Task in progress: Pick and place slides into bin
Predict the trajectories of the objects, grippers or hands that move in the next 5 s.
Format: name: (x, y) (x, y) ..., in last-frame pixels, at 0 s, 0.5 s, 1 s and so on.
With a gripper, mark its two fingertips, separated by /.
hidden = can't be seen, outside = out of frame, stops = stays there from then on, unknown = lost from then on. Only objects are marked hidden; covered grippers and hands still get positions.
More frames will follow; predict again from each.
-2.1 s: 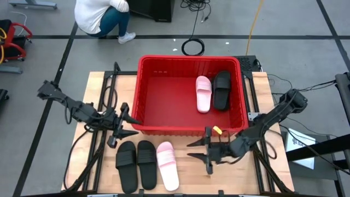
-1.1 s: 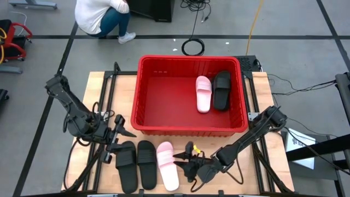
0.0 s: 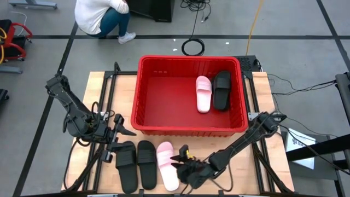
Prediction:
pink slide sandal: (168, 166) (168, 166) (168, 165) (167, 164) (168, 162) (168, 162) (168, 162) (167, 160) (167, 159) (168, 161) (170, 163)
robot's right gripper: (171, 163)/(170, 158) (166, 165)/(165, 160) (168, 166)/(166, 161) (169, 161)/(168, 156) (169, 156)/(168, 153) (168, 155)/(168, 155) (168, 154)/(168, 154) (167, 152)/(167, 152) (167, 150)/(167, 150) (167, 151)/(167, 151) (170, 152)/(170, 152)

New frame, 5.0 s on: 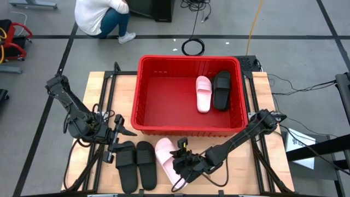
pink slide sandal: (170, 163) (174, 162) (180, 149) (188, 126) (196, 104) (202, 92) (204, 90) stops
robot's left gripper: (136, 136)/(134, 146) (136, 136)/(134, 145) (137, 129)/(136, 139) (138, 120)/(139, 129) (133, 94)/(135, 103) (133, 82)/(136, 89) (136, 72)/(139, 79) (140, 68)/(143, 74) (139, 65)/(142, 71) stops
robot's right gripper: (170, 153)/(170, 153) (174, 153)/(174, 153) (181, 140)/(181, 139) (190, 115)/(190, 114) (200, 92)/(200, 92) (207, 82)/(207, 82) (208, 79)/(208, 78) stops

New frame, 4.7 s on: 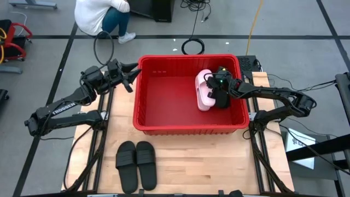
robot's left gripper: (138, 64)/(141, 69) (139, 65)/(141, 70) (139, 65)/(141, 70) (139, 65)/(141, 70) (139, 66)/(142, 72) (143, 79)/(144, 87) (141, 95)/(140, 104) (139, 119)/(135, 128) (150, 139)/(147, 148) (152, 153)/(150, 161) (154, 168)/(152, 176)
robot's right gripper: (207, 78)/(207, 78) (207, 79)/(208, 77) (205, 82)/(207, 77) (207, 84)/(209, 79) (205, 85)/(207, 80) (199, 90)/(201, 85) (195, 105)/(197, 100) (196, 118)/(197, 112) (197, 123)/(198, 117) (199, 126)/(199, 120) (199, 125)/(199, 119)

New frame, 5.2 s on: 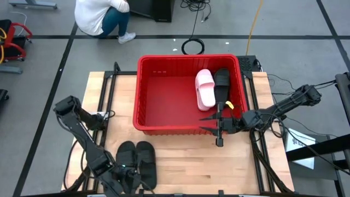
black slide sandal: (147, 165) (147, 165) (147, 165) (147, 165) (147, 165) (147, 164) (147, 162) (147, 164) (148, 167) (150, 167) (157, 153)
robot's left gripper: (155, 168)/(153, 176) (153, 166)/(152, 175) (150, 162)/(150, 170) (152, 159)/(152, 167) (150, 157)/(150, 164) (149, 154)/(149, 161) (150, 154)/(150, 157) (151, 158)/(151, 158) (153, 162)/(153, 162) (153, 159)/(153, 159) (157, 138)/(157, 138)
robot's right gripper: (199, 126)/(199, 120) (201, 131)/(200, 124) (201, 131)/(200, 124) (200, 131)/(200, 125) (200, 131)/(200, 125) (200, 131)/(200, 125) (200, 131)/(200, 125) (200, 131)/(200, 125) (200, 131)/(200, 126) (199, 145)/(198, 140) (200, 142)/(199, 134)

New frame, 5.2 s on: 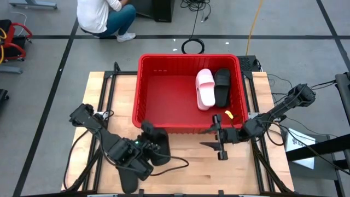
black slide sandal: (160, 148) (160, 150) (159, 151) (160, 139) (163, 126) (167, 115) (168, 114) (168, 113) (168, 112) stops
robot's left gripper: (159, 130)/(159, 130) (161, 133)/(161, 133) (161, 141)/(161, 141) (162, 126)/(162, 126) (165, 109)/(165, 109) (172, 107)/(172, 107) (173, 106)/(173, 106) (174, 106)/(173, 106) (174, 105)/(174, 105) (175, 108)/(174, 108) (173, 110)/(171, 111)
robot's right gripper: (200, 142)/(199, 133) (200, 142)/(199, 133) (200, 142)/(199, 134) (199, 140)/(198, 132) (193, 130)/(191, 122) (188, 120)/(185, 113) (181, 125)/(179, 118) (181, 127)/(179, 120) (177, 127)/(175, 121) (175, 122)/(175, 120) (175, 122)/(175, 120)

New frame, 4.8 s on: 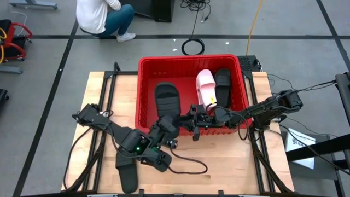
black slide sandal: (168, 111) (169, 109) (180, 80) (181, 80) (183, 81) (185, 85) (185, 88) (186, 94) stops
robot's left gripper: (173, 109)/(172, 110) (170, 106)/(168, 109) (146, 72)/(150, 80) (130, 40)/(138, 49) (147, 35)/(152, 44) (147, 37)/(152, 46) (148, 39)/(153, 48) (150, 42)/(154, 51) (149, 41)/(153, 51) stops
robot's right gripper: (175, 122)/(175, 120) (177, 119)/(176, 117) (186, 92)/(186, 90) (187, 85)/(188, 84) (188, 88)/(189, 87) (189, 90)/(190, 90) (189, 94)/(190, 95) (187, 91)/(189, 92) (187, 92)/(188, 90) (190, 88)/(192, 82) (189, 92)/(189, 87)

